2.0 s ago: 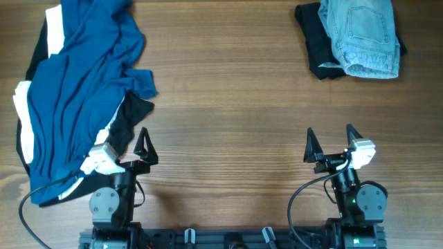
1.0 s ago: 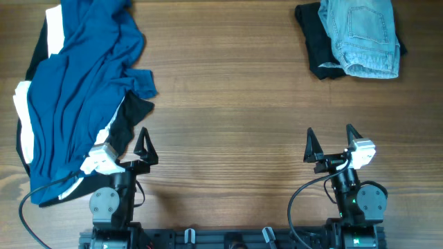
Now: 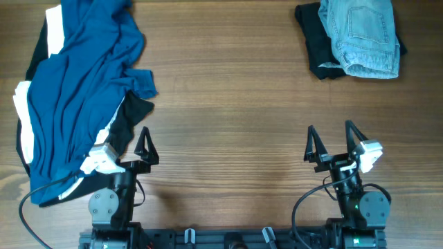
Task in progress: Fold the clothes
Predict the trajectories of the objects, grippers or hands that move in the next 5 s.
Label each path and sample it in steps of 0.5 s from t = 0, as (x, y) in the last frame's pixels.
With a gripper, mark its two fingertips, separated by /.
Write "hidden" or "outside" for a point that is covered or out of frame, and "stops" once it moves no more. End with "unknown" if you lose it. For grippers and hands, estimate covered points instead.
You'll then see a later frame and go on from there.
blue t-shirt: (82, 86) (82, 86) (82, 86) (82, 86) (82, 86) (82, 86) (82, 86) (88, 86) (131, 86) (186, 103) (203, 108)
robot's left gripper: (112, 133)/(143, 127) (111, 130)/(144, 127) (107, 128)/(143, 118) (118, 118)/(151, 107) (119, 99)/(148, 84) (123, 78)/(151, 69) (133, 81)/(137, 79) (155, 77)/(155, 77) (257, 83)/(257, 83) (318, 105)/(319, 105) (274, 106)/(306, 102)
robot's right gripper: (311, 130)/(346, 123) (305, 138)/(343, 120) (296, 116)/(331, 103) (280, 101)/(306, 94) (264, 90)/(293, 81) (267, 83)/(299, 74) (265, 85)/(295, 79) (281, 76)/(307, 75) (325, 69)/(348, 75) (352, 68)/(375, 79) (347, 65)/(370, 76)

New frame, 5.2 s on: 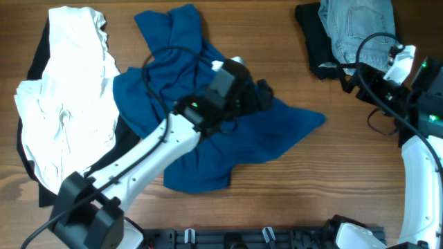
blue t-shirt: (206, 109) (206, 109) (206, 109) (206, 109) (206, 109) (205, 108) (204, 108) (203, 108) (203, 108) (214, 83) (213, 89)
robot's left gripper: (238, 100)/(270, 92) (148, 93)/(178, 81) (110, 88)/(140, 77) (119, 97)/(135, 91) (114, 89)/(127, 84) (124, 111)/(140, 104) (120, 113)/(139, 105) (153, 147)/(169, 139) (153, 136)/(158, 134) (136, 99)/(136, 99) (55, 51)/(56, 51)
robot's right gripper: (337, 68)/(361, 77) (298, 82)/(324, 87) (279, 92)/(303, 97) (281, 90)/(304, 95) (281, 89)/(304, 94) (286, 102)/(309, 109) (284, 131)/(306, 140) (270, 138)/(291, 146) (273, 138)/(287, 143) (296, 107)/(296, 107) (420, 30)/(420, 30)

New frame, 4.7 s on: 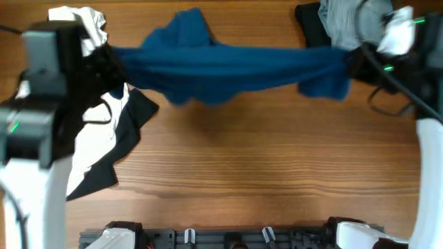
blue t-shirt: (221, 66) (208, 104) (132, 137) (136, 124) (163, 95) (158, 100) (158, 100) (159, 100) (171, 103) (211, 93) (207, 94)
robot's left gripper: (108, 57)/(109, 57) outside (46, 9)/(47, 9) outside outside outside outside outside outside (106, 35)/(106, 35) (125, 52)/(125, 52)
robot's right gripper: (350, 55)/(350, 55) (437, 28)/(437, 28) outside (353, 8)/(354, 8) (258, 45)/(272, 42) (204, 126)/(221, 117) (204, 148)/(220, 139) (204, 148)/(220, 140) (228, 144)/(228, 144) (302, 69)/(302, 69) (270, 94)/(288, 93)

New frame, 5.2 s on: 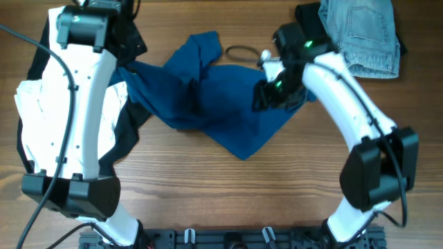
blue t-shirt: (206, 94) (204, 93) (202, 92) (197, 96) (202, 108) (215, 117) (229, 125) stops
robot's left gripper: (119, 53)/(120, 53) (106, 56)/(106, 56) (107, 57)/(107, 57) (83, 53)/(83, 53) (39, 92)/(39, 92) (104, 72)/(104, 72) (139, 60)/(141, 59) (116, 87)/(148, 74) (113, 106)/(140, 87) (118, 118)/(133, 102) (119, 106)/(125, 99)
robot's right gripper: (253, 110)/(270, 108) (235, 156)/(252, 152) (250, 150)/(252, 150) (320, 99)/(320, 99) (384, 103)/(384, 103) (346, 88)/(346, 89) (307, 74)/(310, 74) (301, 72)/(320, 77) (301, 69)/(322, 74) stops

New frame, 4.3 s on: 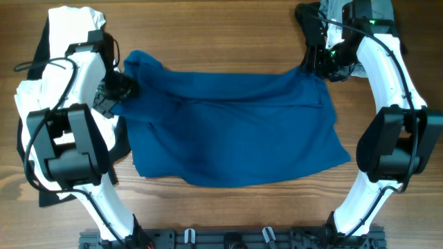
blue t-shirt: (228, 124) (228, 124) (228, 124) (228, 124) (228, 124) (229, 124) (230, 122) (231, 121) (229, 117) (221, 105) (223, 149)
robot's left gripper: (114, 115)/(132, 96) (122, 113)/(131, 103) (117, 96)/(118, 96) (110, 82)/(110, 81) (110, 82)/(110, 81) (110, 82)/(110, 81) (110, 80)/(110, 79) (109, 77)/(110, 77) (109, 77)/(110, 77) (38, 16)/(38, 16) outside
robot's right gripper: (301, 68)/(322, 74) (300, 68)/(322, 73) (300, 71)/(322, 77) (305, 86)/(327, 93) (306, 95)/(322, 102) (308, 99)/(319, 105) (312, 102)/(312, 102) (320, 91)/(324, 93) (320, 89)/(321, 89) (422, 14)/(423, 14) outside

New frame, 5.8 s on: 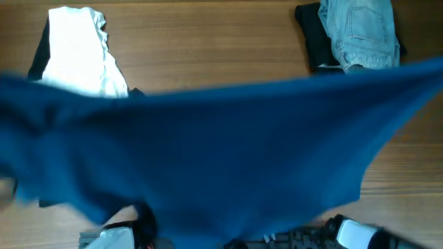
blue t-shirt: (211, 149) (208, 90) (206, 76) (213, 102) stops
robot's left gripper: outside outside outside (99, 47)/(99, 47) (108, 76)/(113, 74) (88, 77)/(120, 62) (61, 83)/(104, 58) (151, 168)/(173, 155) (175, 193)/(187, 186) (169, 201)/(185, 190) (156, 161)/(168, 148)
robot's right gripper: outside outside outside (334, 25)/(334, 25) (328, 45)/(331, 45) (323, 39)/(346, 46) (348, 51)/(379, 59) (323, 92)/(349, 100) stops

